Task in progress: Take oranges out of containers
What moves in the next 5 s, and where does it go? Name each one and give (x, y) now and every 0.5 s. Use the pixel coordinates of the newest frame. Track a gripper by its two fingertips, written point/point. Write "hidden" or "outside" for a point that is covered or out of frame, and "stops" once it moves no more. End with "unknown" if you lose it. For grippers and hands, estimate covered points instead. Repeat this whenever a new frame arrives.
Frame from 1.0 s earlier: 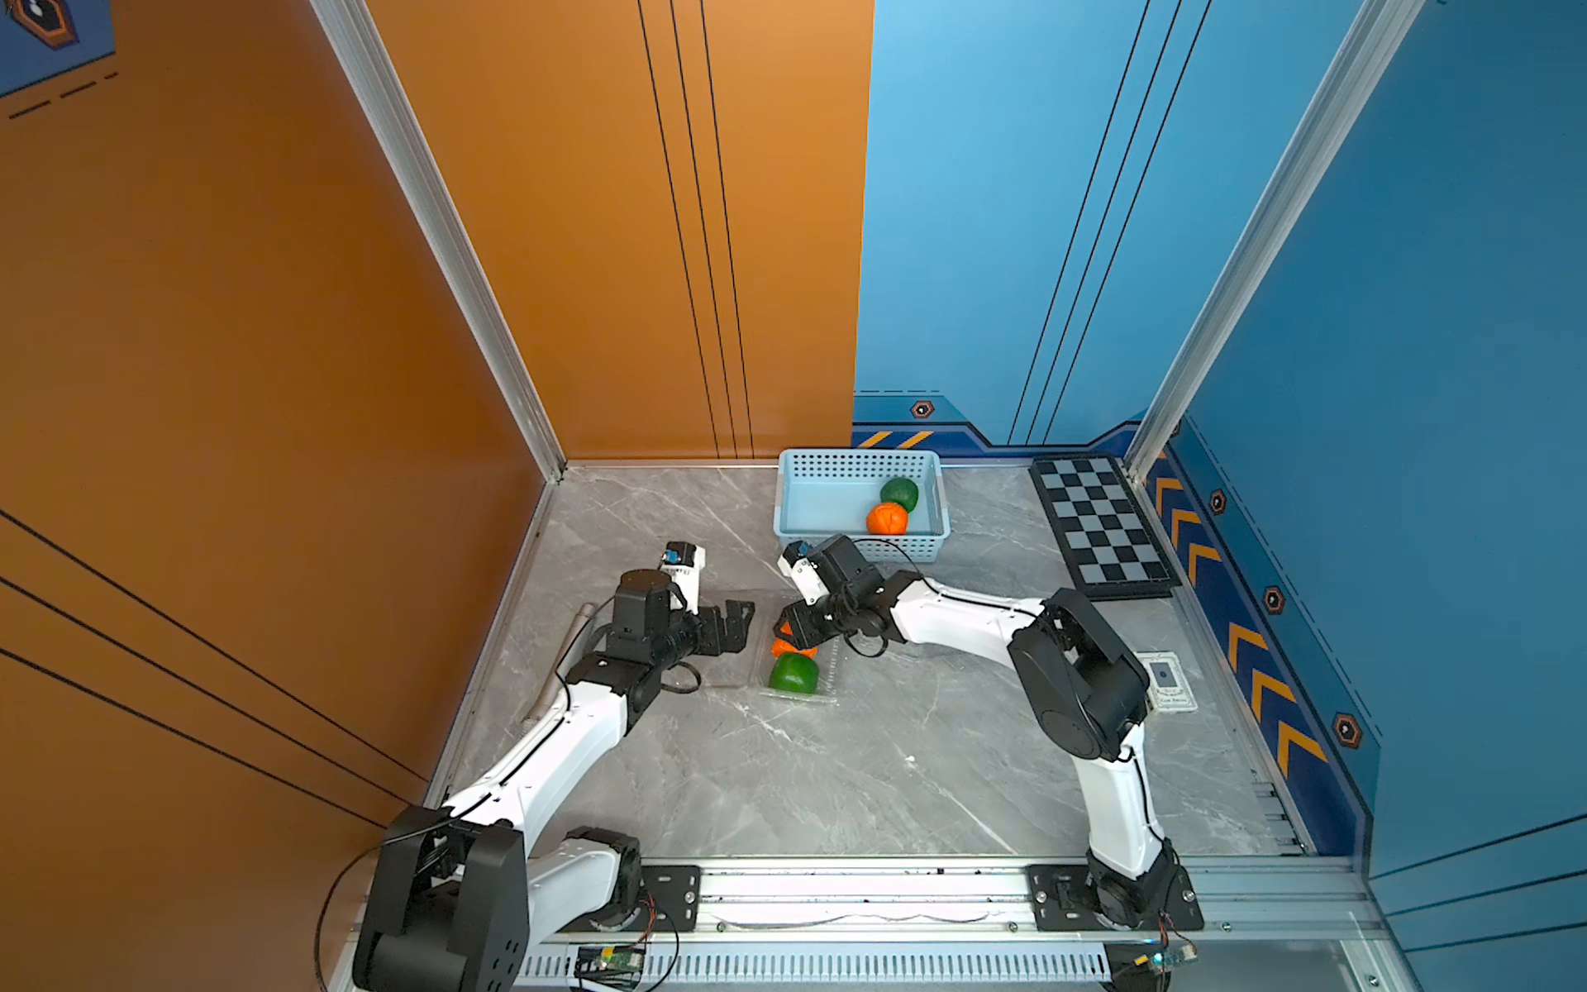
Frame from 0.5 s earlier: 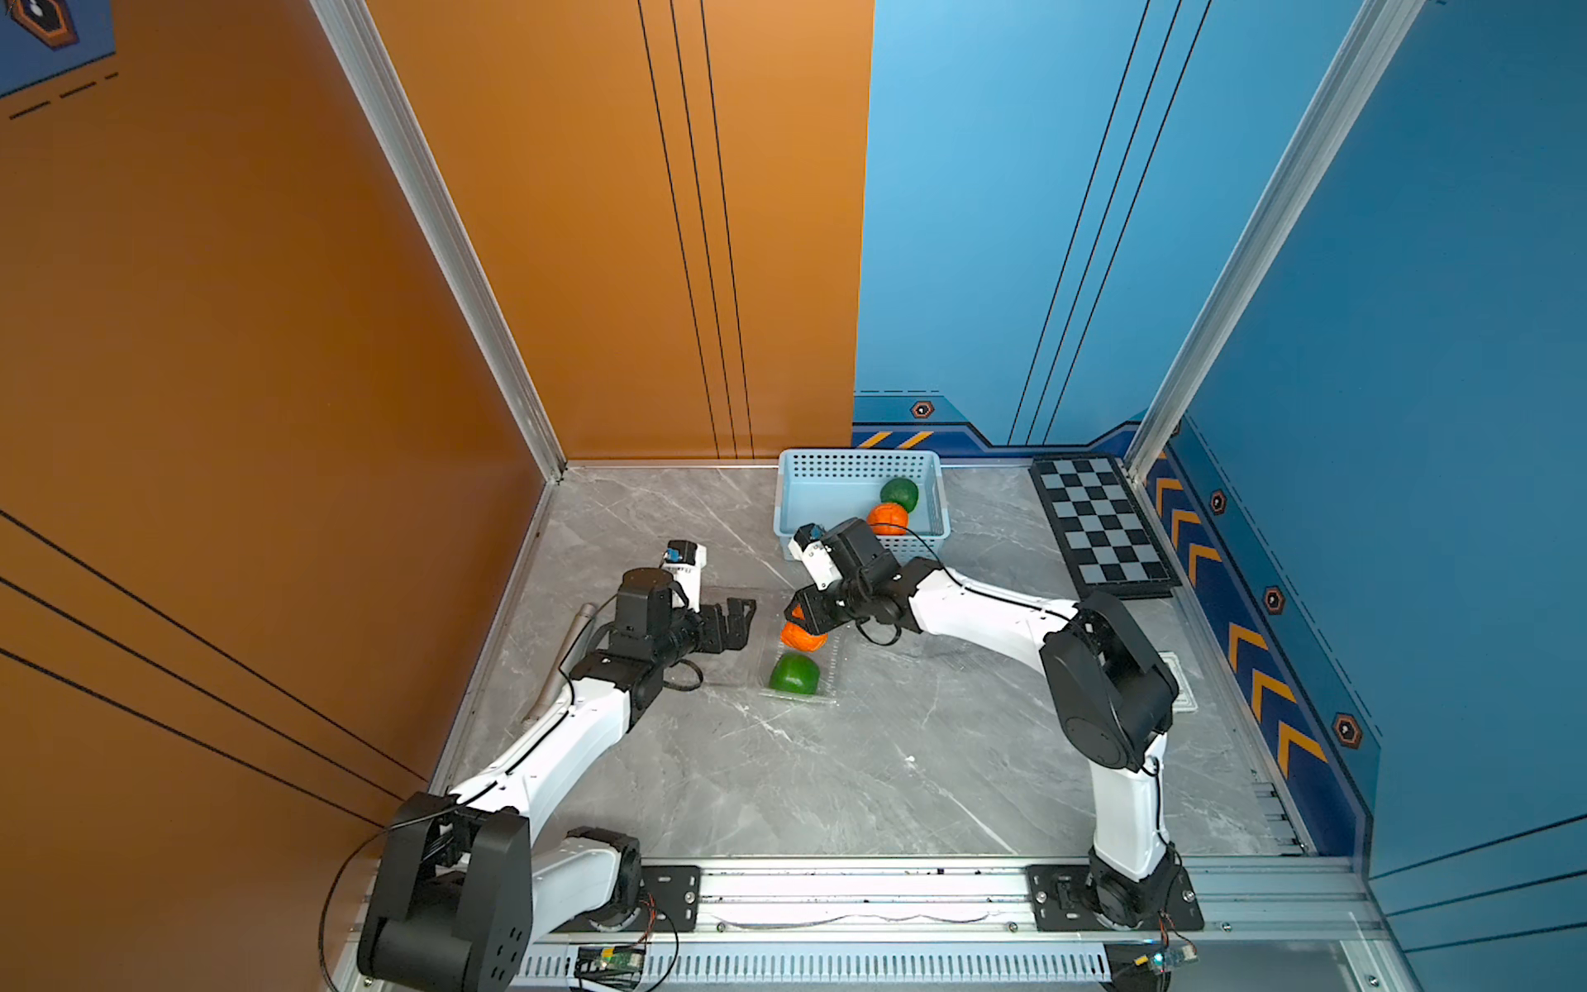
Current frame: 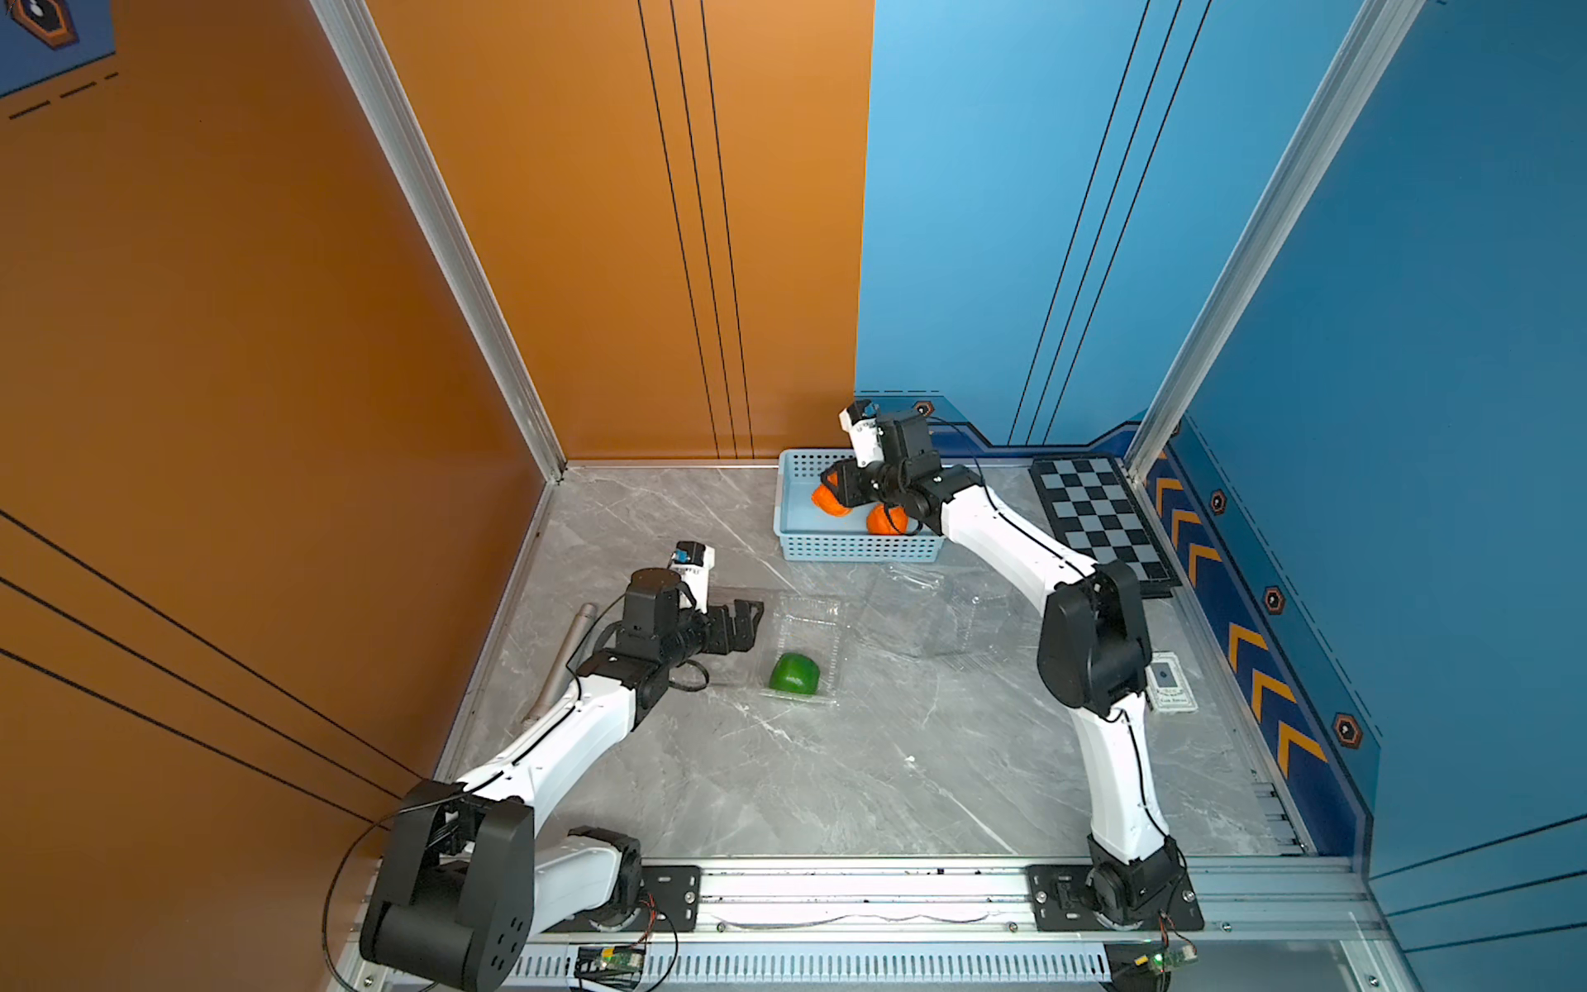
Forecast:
green citrus fruit: (793, 672) (793, 672) (793, 672) (793, 672) (795, 671) (801, 667) (820, 602) (831, 496) (837, 520) (849, 525) (850, 526)
robot's left gripper: (709, 604)/(762, 608) (722, 605)/(774, 612) (721, 604)/(774, 612) (708, 615)/(761, 620) (702, 613)/(756, 618) (702, 613)/(755, 618) (701, 615)/(755, 619) (702, 621)/(755, 625) (700, 619)/(754, 623) (613, 582)/(673, 574) (613, 601)/(671, 594)
robot's right gripper: (823, 477)/(841, 473) (821, 485)/(849, 480) (819, 525)/(844, 508) (780, 678)/(803, 650) (785, 679)/(803, 658) (791, 670)/(806, 653) (804, 622)/(820, 607) (824, 493)/(842, 487) (822, 497)/(860, 489) (1036, 488)/(1094, 498) (1028, 555)/(1088, 562)

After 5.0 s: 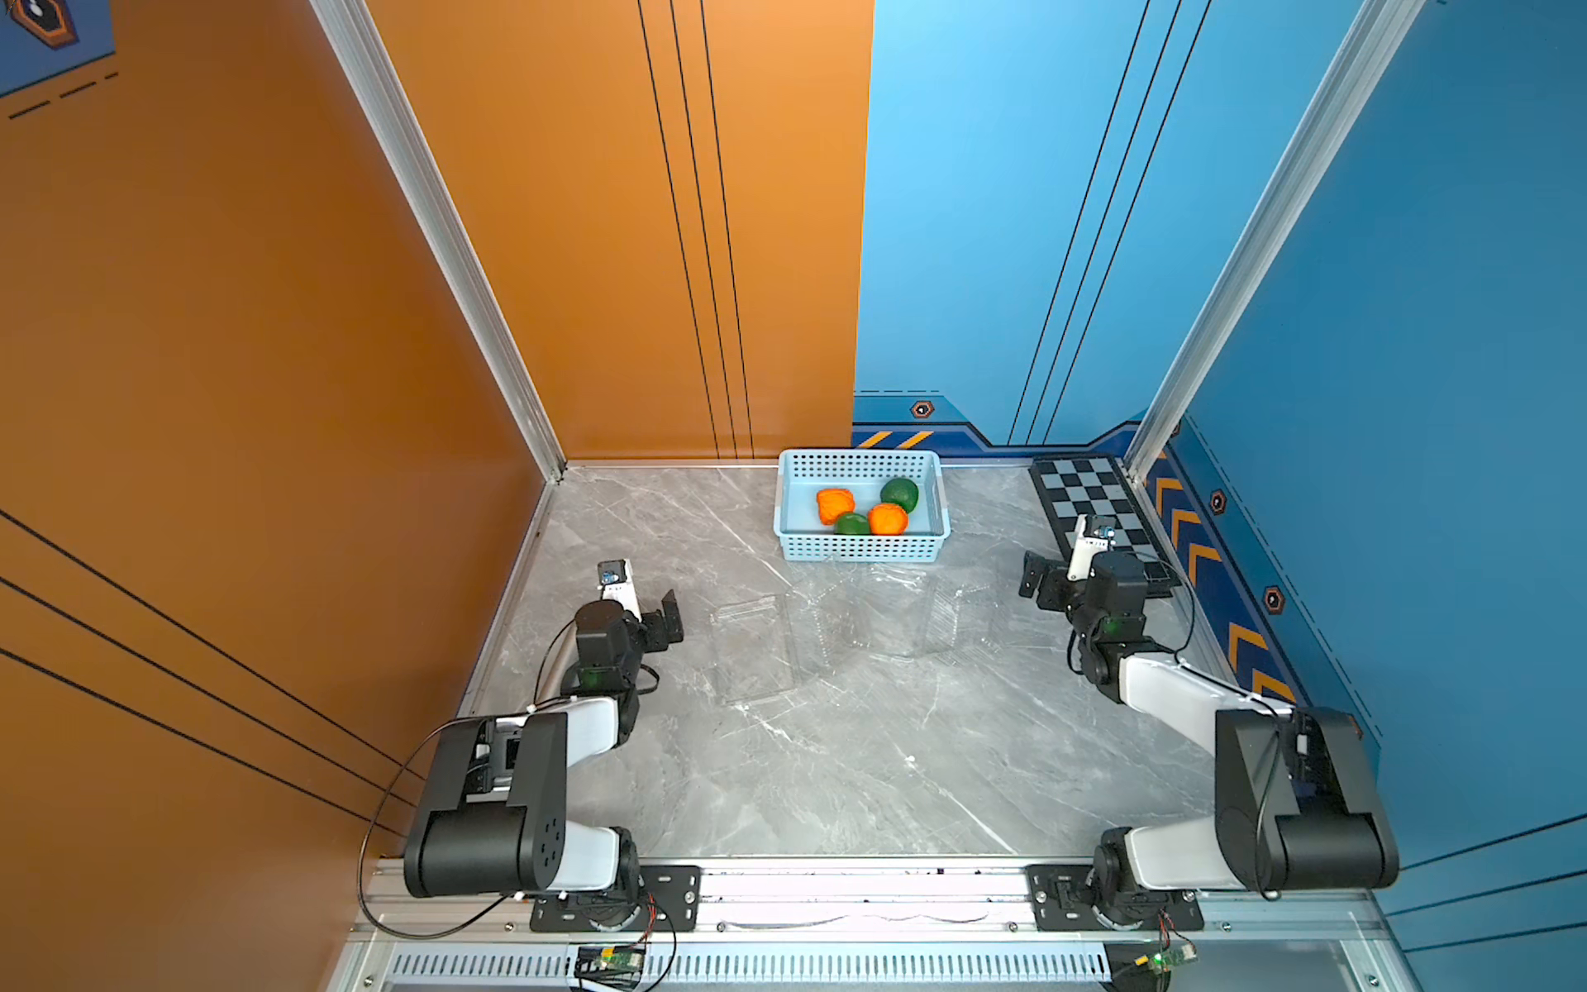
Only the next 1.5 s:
robot's right gripper: (1028, 555)/(1088, 562) (1016, 589)/(1079, 593) (1031, 592)/(1092, 599) unknown

